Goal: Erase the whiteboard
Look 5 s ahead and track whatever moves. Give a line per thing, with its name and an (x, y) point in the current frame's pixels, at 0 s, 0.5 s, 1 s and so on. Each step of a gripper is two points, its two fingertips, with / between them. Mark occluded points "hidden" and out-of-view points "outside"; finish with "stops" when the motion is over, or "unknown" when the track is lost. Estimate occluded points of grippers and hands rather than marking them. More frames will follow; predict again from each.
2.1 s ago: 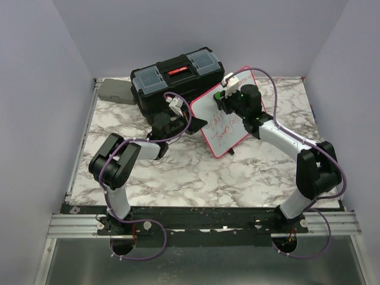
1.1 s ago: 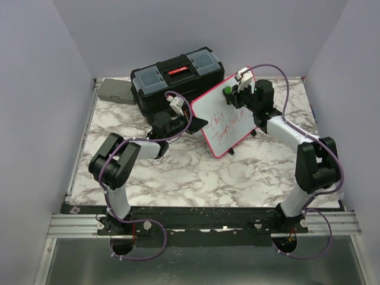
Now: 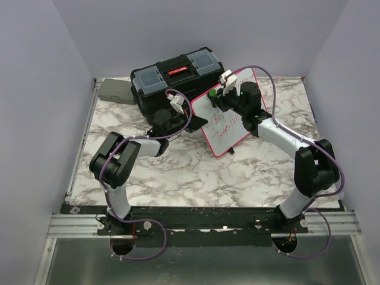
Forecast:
green and black eraser: (213, 97) (230, 86) (228, 90) (232, 89) (234, 96) (234, 94) (235, 95) (235, 91) (234, 85) (237, 92) (237, 90)
robot's right gripper: (213, 96)/(214, 96) (230, 86)/(231, 85) (227, 90)/(228, 89) (232, 87)/(233, 86) (233, 99)/(234, 98) (233, 91)/(234, 90) (235, 85)/(236, 85) (233, 96)/(234, 96) (233, 83)/(234, 82) (237, 95)/(238, 95) (235, 87)/(235, 86)

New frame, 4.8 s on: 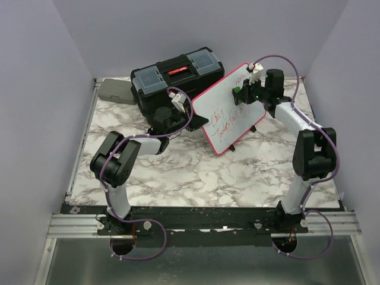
green and black eraser: (237, 94) (236, 84) (235, 95) (237, 79) (236, 84) (237, 84) (239, 81) (240, 77) (241, 82) (241, 79) (242, 90)
robot's right gripper: (236, 95)/(236, 94) (235, 84)/(236, 84) (233, 95)/(234, 94) (236, 79)/(237, 79) (236, 92)/(236, 91) (238, 77)/(239, 77) (237, 92)/(238, 91) (239, 76)/(240, 76) (239, 91)/(240, 90) (240, 78)/(241, 78) (240, 90)/(241, 90)

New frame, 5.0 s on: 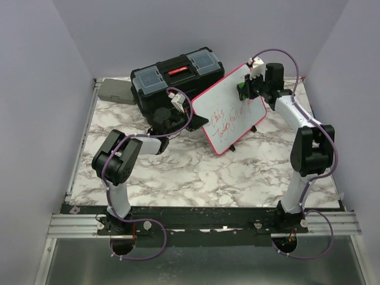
green and black eraser: (242, 90) (242, 76) (242, 84) (243, 81) (242, 82) (241, 78) (242, 83) (241, 80) (243, 80) (242, 80) (244, 77)
robot's right gripper: (240, 91)/(241, 90) (241, 76)/(242, 76) (241, 86)/(242, 86) (241, 77)/(242, 77) (242, 85)/(242, 85) (239, 78)/(240, 77) (241, 80)/(243, 80) (239, 84)/(240, 83) (242, 74)/(243, 73) (241, 82)/(242, 82) (243, 74)/(244, 74)

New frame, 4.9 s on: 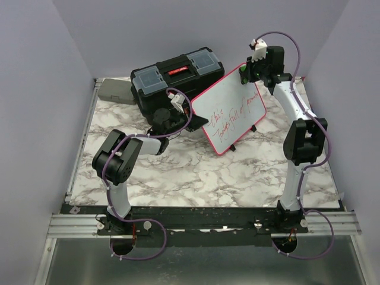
green and black eraser: (243, 74) (245, 88) (245, 86) (245, 83) (244, 81) (244, 81) (242, 84) (245, 86) (247, 82) (252, 80) (252, 77)
robot's right gripper: (243, 74)/(244, 74) (244, 89)/(245, 88) (243, 73)/(244, 73) (243, 87)/(244, 86) (243, 73)/(244, 73) (243, 89)/(244, 89) (242, 73)/(243, 73) (245, 85)/(246, 84) (243, 75)/(244, 74) (252, 81)/(253, 80) (252, 80)/(253, 80)

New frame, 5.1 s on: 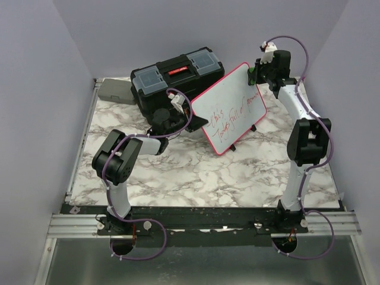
green and black eraser: (252, 75) (248, 71) (249, 70) (249, 69) (248, 75) (244, 77) (231, 82) (218, 88) (221, 86) (241, 76) (243, 80)
robot's right gripper: (250, 75)/(251, 75) (246, 71)/(247, 71) (250, 82)/(251, 82) (247, 68)/(248, 68) (247, 86)/(248, 86) (244, 73)/(245, 73) (249, 75)/(251, 75) (226, 85)/(227, 84) (204, 98)/(205, 97) (240, 75)/(241, 74) (242, 88)/(243, 88)

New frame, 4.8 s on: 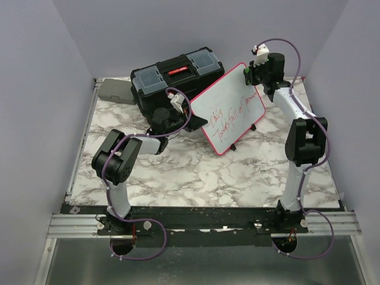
green and black eraser: (248, 75) (235, 89) (222, 102) (215, 117) (213, 134) (216, 130) (211, 133) (217, 131) (216, 134) (216, 117) (216, 123)
robot's right gripper: (246, 76)/(247, 75) (220, 102)/(221, 101) (217, 105)/(218, 104) (212, 115)/(213, 114) (213, 134)/(214, 133) (217, 129)/(218, 128) (210, 133)/(211, 132) (219, 129)/(220, 129) (216, 134)/(217, 133) (217, 116)/(218, 115) (216, 128)/(217, 128)

